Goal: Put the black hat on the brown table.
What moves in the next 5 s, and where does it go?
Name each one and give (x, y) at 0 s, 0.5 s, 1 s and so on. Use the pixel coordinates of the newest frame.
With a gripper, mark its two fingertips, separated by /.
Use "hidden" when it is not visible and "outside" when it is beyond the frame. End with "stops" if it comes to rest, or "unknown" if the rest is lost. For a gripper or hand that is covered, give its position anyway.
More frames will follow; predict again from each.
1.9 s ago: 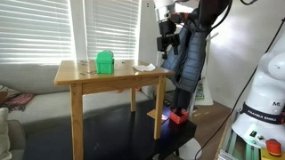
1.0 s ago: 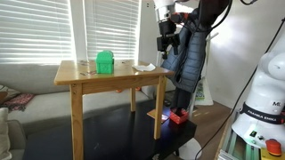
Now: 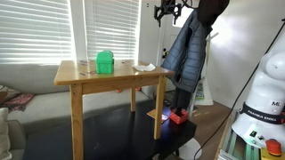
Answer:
gripper: (174, 25)/(160, 27) (178, 13)/(164, 15) (183, 11)/(171, 14) (184, 11)/(172, 14) (189, 7)/(178, 9) (195, 1)/(186, 1) outside (202, 1)/(193, 2) (203, 3)/(196, 4) (203, 4)/(200, 5) outside/(205, 0)

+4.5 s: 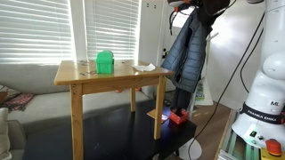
black hat: (212, 8) (212, 6) (211, 3) (201, 5) (189, 10) (171, 24) (165, 27) (161, 30) (153, 38) (148, 44) (144, 50)
gripper: (203, 4)/(201, 5) outside outside outside outside (171, 8)/(170, 9) (167, 11)/(167, 11) (165, 14)/(164, 14) (155, 24)/(155, 24) (150, 31)/(150, 32) (147, 38)/(146, 38)

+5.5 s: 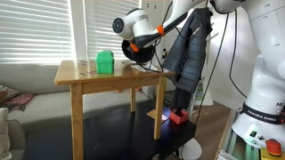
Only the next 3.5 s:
black hat: (138, 50) (139, 51) (137, 52) (135, 53) (133, 56) stops
gripper: (140, 39)/(140, 39) (136, 49)/(136, 49) (134, 52)/(134, 52) (131, 53)/(130, 53) (133, 48)/(127, 52) (144, 38)/(132, 44) (147, 28)/(132, 29) (149, 17)/(133, 16)

